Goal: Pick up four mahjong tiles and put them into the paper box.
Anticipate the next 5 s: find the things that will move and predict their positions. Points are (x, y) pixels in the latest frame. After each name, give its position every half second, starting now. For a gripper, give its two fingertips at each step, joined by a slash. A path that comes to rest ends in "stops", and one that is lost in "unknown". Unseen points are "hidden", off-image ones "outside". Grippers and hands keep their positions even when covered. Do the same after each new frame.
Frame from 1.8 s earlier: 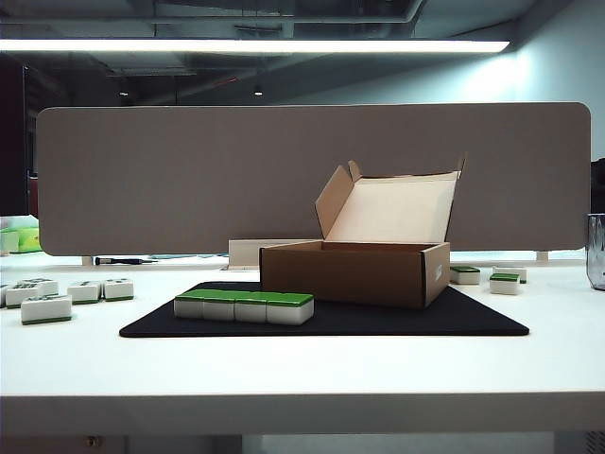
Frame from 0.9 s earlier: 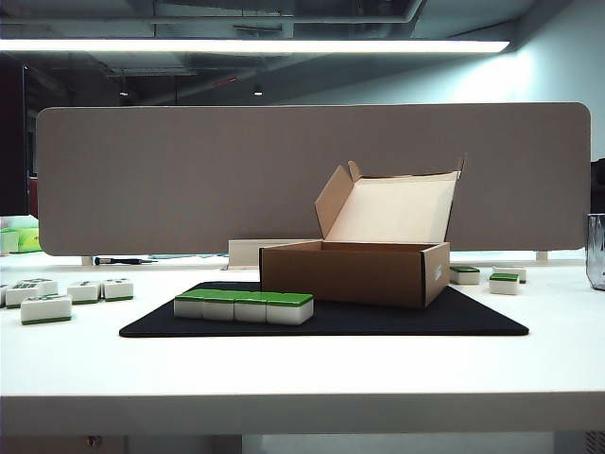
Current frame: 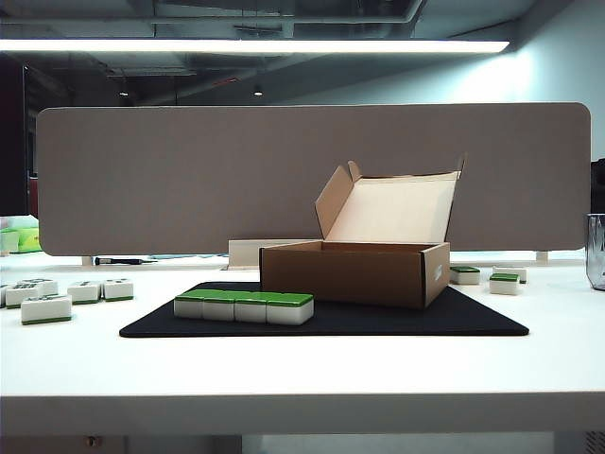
robot's left gripper: outside outside outside outside (0, 24)/(3, 23) (80, 61)/(82, 60) (145, 132)/(160, 132) (223, 191)/(233, 197) (269, 248)/(261, 269) (278, 266)/(261, 292) (291, 287)/(275, 313)

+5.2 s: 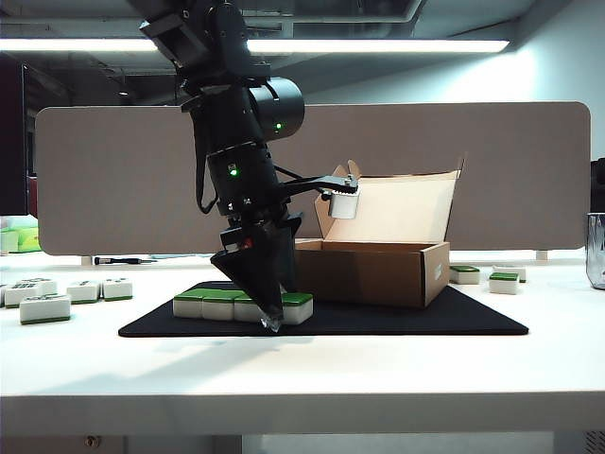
green and white mahjong tile: (256, 306) (256, 306) (256, 306) (279, 269) (304, 229) (320, 218) (325, 240) (320, 258) hidden (321, 264) hidden
green and white mahjong tile: (289, 308) (289, 308) (292, 308) (313, 266) (335, 222) (348, 209) (351, 231) (347, 252) hidden (348, 258) hidden
brown cardboard box: (367, 242) (367, 242) (367, 242) (367, 242) (367, 242) (367, 242) (366, 242) (359, 244) (344, 247) stops
robot's left gripper: (293, 290)/(277, 317) (288, 296)/(275, 318) (288, 307)/(279, 322) (303, 265)/(302, 278) (315, 229)/(320, 239) (334, 188)/(344, 200) (339, 228)/(349, 242) (331, 252)/(343, 262) (323, 273)/(333, 282) (331, 257)/(343, 267) (328, 282)/(339, 293)

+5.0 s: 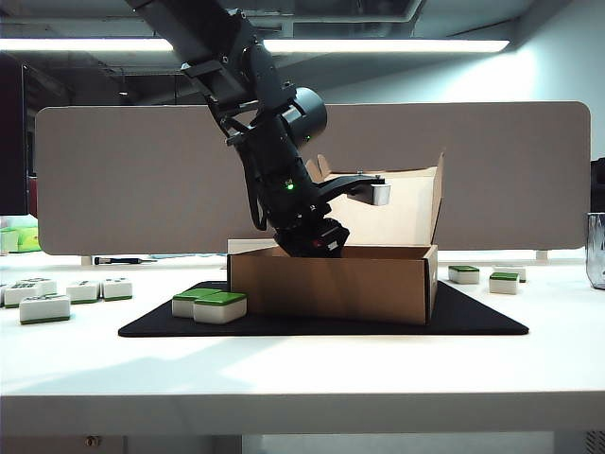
robot's left gripper: (328, 282)/(339, 293) (327, 282)/(340, 294) (325, 278)/(344, 296) (330, 237)/(352, 250) (289, 168)/(315, 173) (207, 189)/(233, 192) (172, 227)/(218, 226) (170, 262)/(217, 264) (174, 298)/(227, 296) (184, 303)/(237, 302) (177, 307)/(227, 320)

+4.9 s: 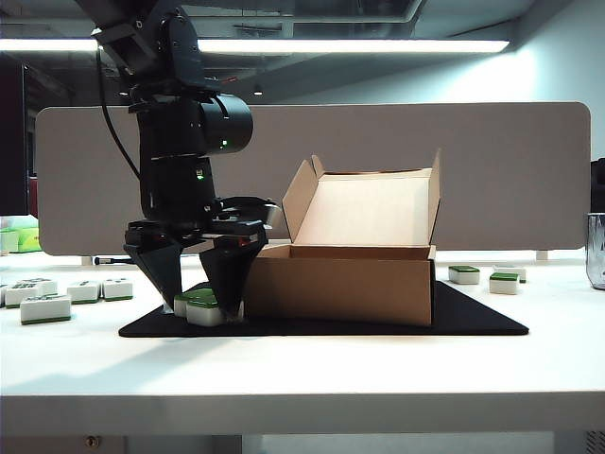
green and white mahjong tile: (198, 304) (194, 302) (176, 253) (290, 205) (332, 227) (333, 264) hidden hidden hidden hidden hidden
green and white mahjong tile: (214, 310) (210, 309) (192, 260) (307, 212) (349, 234) (348, 268) hidden (364, 263) hidden hidden hidden
brown cardboard box: (342, 250) (342, 250) (342, 250) (342, 250) (343, 251) (345, 254) (351, 255) (351, 255) (354, 255) stops
robot's left gripper: (176, 308)/(227, 321) (181, 307)/(224, 318) (163, 258)/(204, 272) (271, 194)/(316, 198) (322, 256)/(369, 266) (326, 280)/(374, 286) (329, 287)/(378, 290) (348, 273)/(399, 266) (342, 302)/(393, 298) (338, 302)/(390, 301) (347, 241)/(406, 231)

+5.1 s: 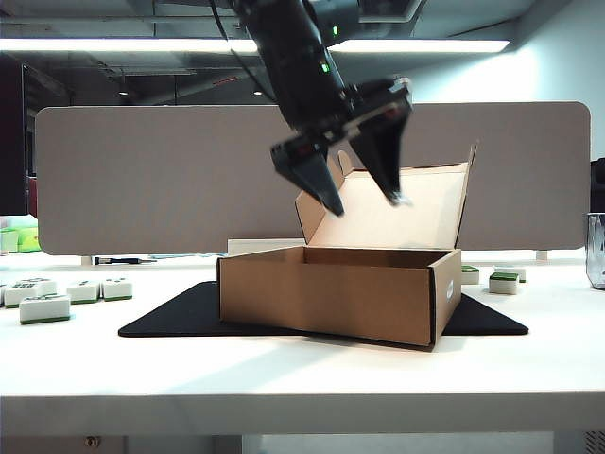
robot's left gripper: (341, 219)/(397, 209) (182, 86)/(200, 83) (8, 29)/(10, 29) outside outside outside outside outside outside outside outside

